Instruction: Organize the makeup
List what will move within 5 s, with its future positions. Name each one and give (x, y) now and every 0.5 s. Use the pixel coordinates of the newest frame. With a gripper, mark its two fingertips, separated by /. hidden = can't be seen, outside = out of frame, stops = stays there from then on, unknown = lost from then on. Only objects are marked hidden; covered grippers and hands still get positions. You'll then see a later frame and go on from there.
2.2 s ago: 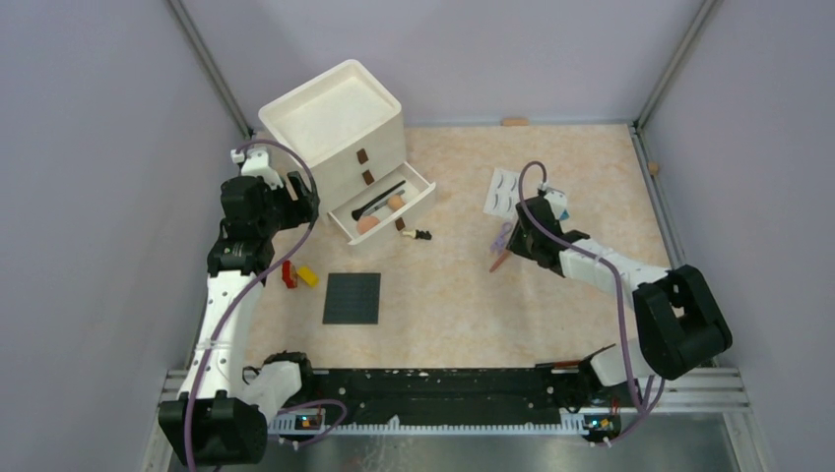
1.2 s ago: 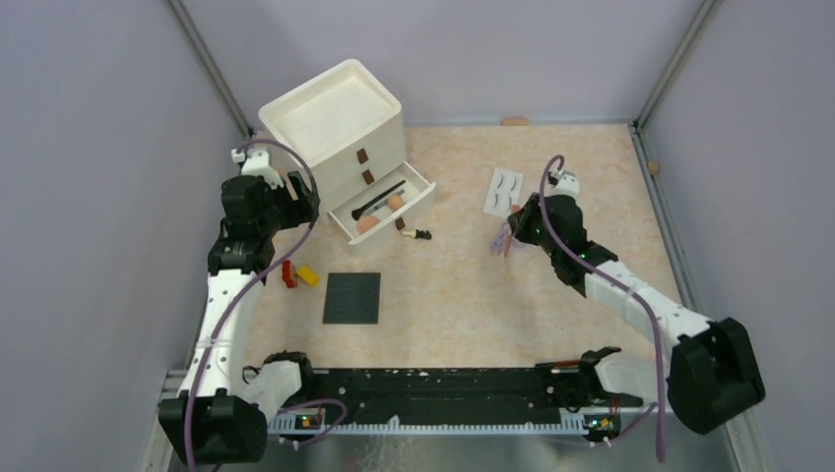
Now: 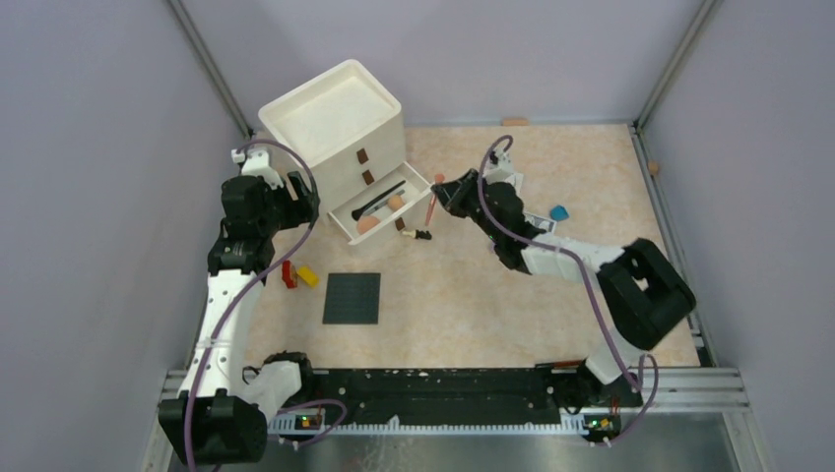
orange makeup brush: (433, 200) (392, 205) (360, 218) (344, 227) stops
robot's right gripper: (434, 187)/(436, 187) (393, 177)/(402, 184) (422, 194)/(437, 199) (507, 206)/(525, 213) (497, 226)/(520, 235) (496, 231)/(518, 242) (492, 230)/(511, 240) (497, 233)/(516, 242) (491, 231)/(510, 241) (492, 239)/(506, 246) (494, 239)/(501, 242)

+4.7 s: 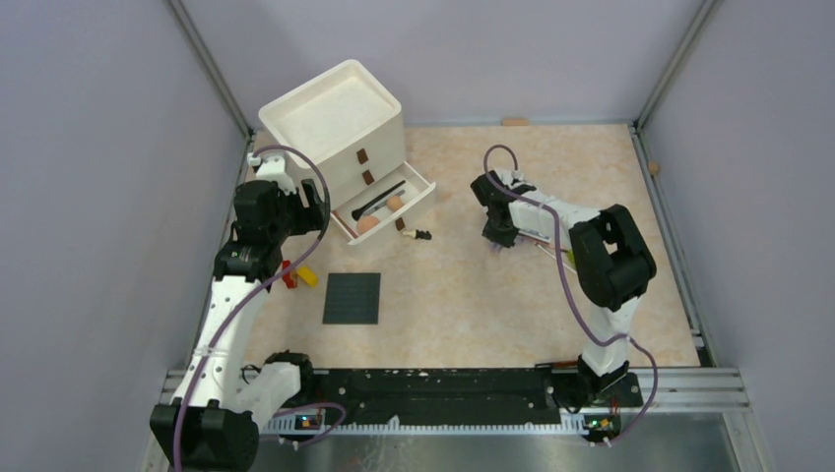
purple eyelash curler: (498, 237) (491, 236) (434, 205) (394, 194) (386, 200) stops
white makeup pencil: (556, 259) (556, 259) (552, 263) hidden (551, 265) (551, 265) (552, 265) (545, 266) (537, 268) (519, 270) (453, 236)
peach makeup sponge: (393, 203) (393, 203) (393, 203) (383, 208) (374, 213) stops
robot's right gripper: (496, 240)/(503, 244) (487, 239)/(494, 241) (426, 199)/(433, 200) (376, 177)/(395, 184) (410, 182)/(433, 185) (520, 219)/(546, 226) (524, 254)/(548, 251) (525, 259)/(546, 256) (530, 256)/(536, 255) (518, 253)/(519, 253) (454, 216)/(455, 216)

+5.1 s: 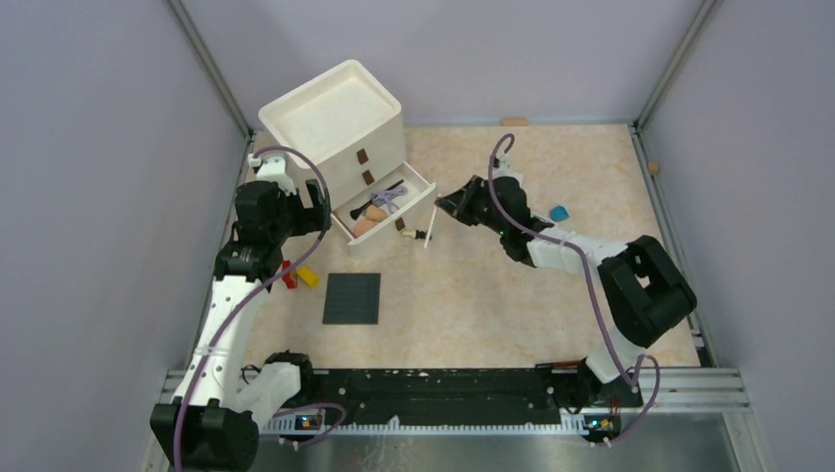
white makeup pencil: (431, 223) (384, 192) hidden hidden hidden hidden hidden hidden hidden hidden hidden
thin pink brush with black tip: hidden hidden hidden (543, 248) (543, 248) (543, 248) (543, 248) (543, 248) (543, 248) (533, 249) (521, 252)
robot's right gripper: (438, 201)/(439, 202) (397, 169)/(400, 173) (404, 163)/(414, 169) (451, 173)/(485, 171) (491, 220)/(529, 216) (508, 229)/(547, 227) (519, 229)/(556, 233) (532, 219)/(566, 229) (525, 232)/(559, 236) (522, 241)/(554, 242) (526, 246)/(544, 246)

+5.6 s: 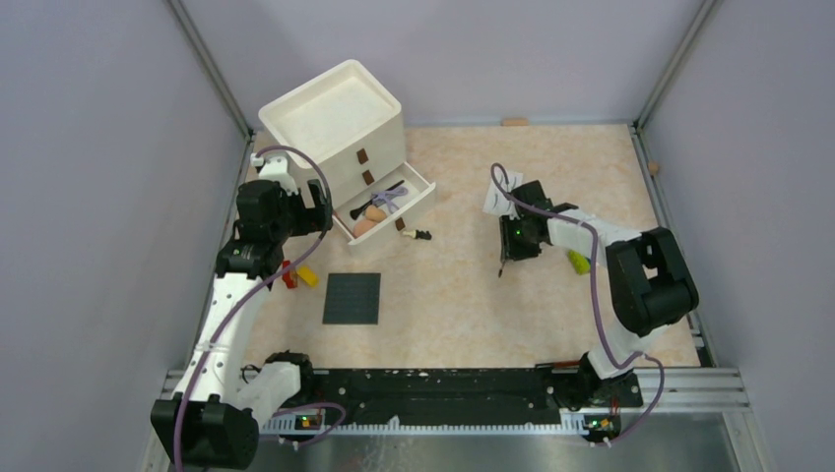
thin pink brush with black tip: (505, 254) (505, 254) (487, 249) (440, 209) (392, 190) (383, 196) (380, 206) stops
green, blue and white block stack: (583, 258) (583, 258) (583, 258) (583, 258) hidden hidden hidden (583, 258) (580, 258) (544, 260) (498, 268)
robot's right gripper: (502, 259)/(513, 259) (506, 260)/(508, 260) (488, 254)/(489, 254) (442, 212)/(442, 213) (391, 174)/(395, 178) (400, 176)/(409, 181) (487, 201)/(504, 206) (591, 227)/(613, 250) (592, 243)/(610, 267) (544, 242)/(556, 252) (508, 244)/(525, 252)

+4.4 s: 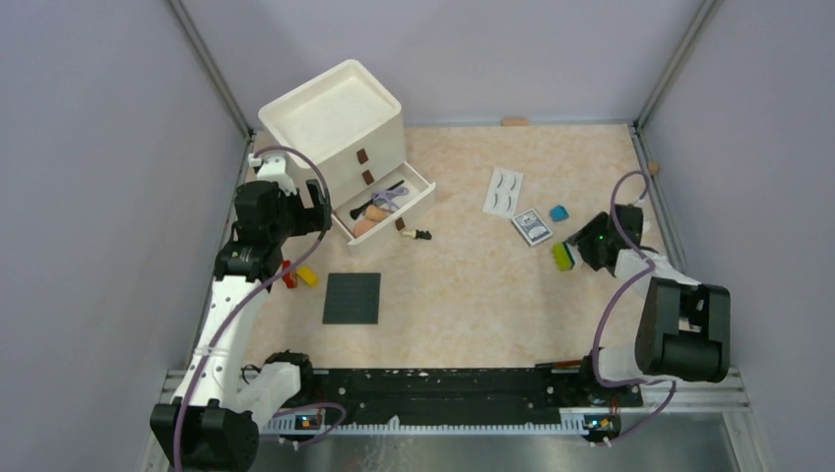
green, blue and white block stack: (566, 256) (499, 268) stops
robot's left gripper: (291, 211)/(329, 207) (291, 211)/(329, 207) (290, 213)/(328, 208) (289, 212)/(327, 204) (286, 153)/(325, 145) (294, 171)/(332, 165) (292, 186)/(330, 181) (282, 109)/(323, 104) (266, 112)/(304, 104) (263, 140)/(294, 130) (275, 142)/(288, 138)
robot's right gripper: (568, 241)/(579, 254) (501, 251)/(518, 259) (519, 237)/(539, 243) (542, 240)/(565, 246) (525, 248)/(549, 251) (512, 264)/(542, 283) (532, 292)/(560, 319) (486, 225)/(505, 239) (431, 245)/(449, 250) (425, 246)/(442, 251) (418, 234)/(435, 239)

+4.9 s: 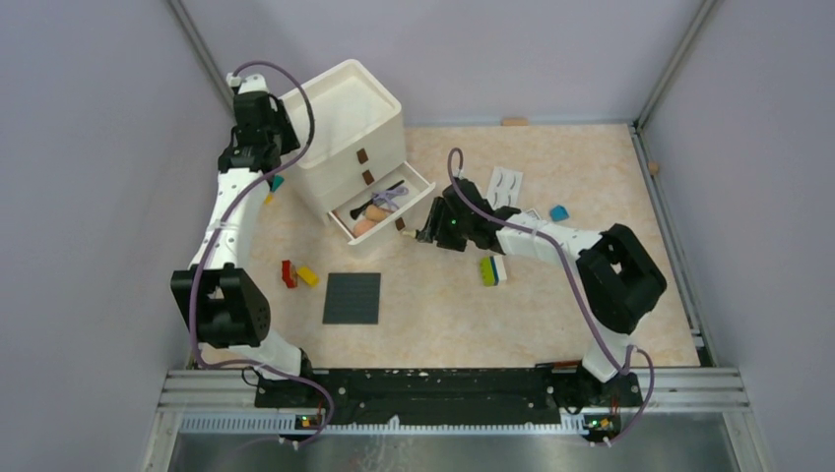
white drawer organizer: (337, 138) (337, 138) (340, 139) (344, 139) (348, 140) (356, 140) (359, 140) (359, 140) (361, 140) (366, 140) (368, 141)
white drawer with brown tab: (382, 205) (380, 205) (375, 198) (370, 191) (368, 185) (373, 186) (376, 186) (376, 186) (377, 186) (378, 186) hidden
white drawer with brown tab: (357, 164) (357, 164) (360, 165) (362, 165) (365, 166) (371, 168) (373, 168) (373, 169) (375, 172) (382, 185) (389, 200)
robot's left gripper: (271, 142)/(289, 136) (276, 141)/(287, 137) (279, 140)/(289, 137) (287, 139)/(297, 136) (292, 139)/(301, 136) (299, 138)/(308, 135) (300, 137)/(310, 134) stops
robot's right gripper: (420, 239)/(437, 243) (413, 214)/(429, 220) (400, 208)/(415, 213) (380, 193)/(394, 198) (387, 209)/(400, 213) (392, 181)/(403, 185) (385, 174)/(395, 180) (379, 178)/(387, 183) (383, 182)/(384, 182) (395, 201)/(395, 201) (402, 221)/(402, 221)

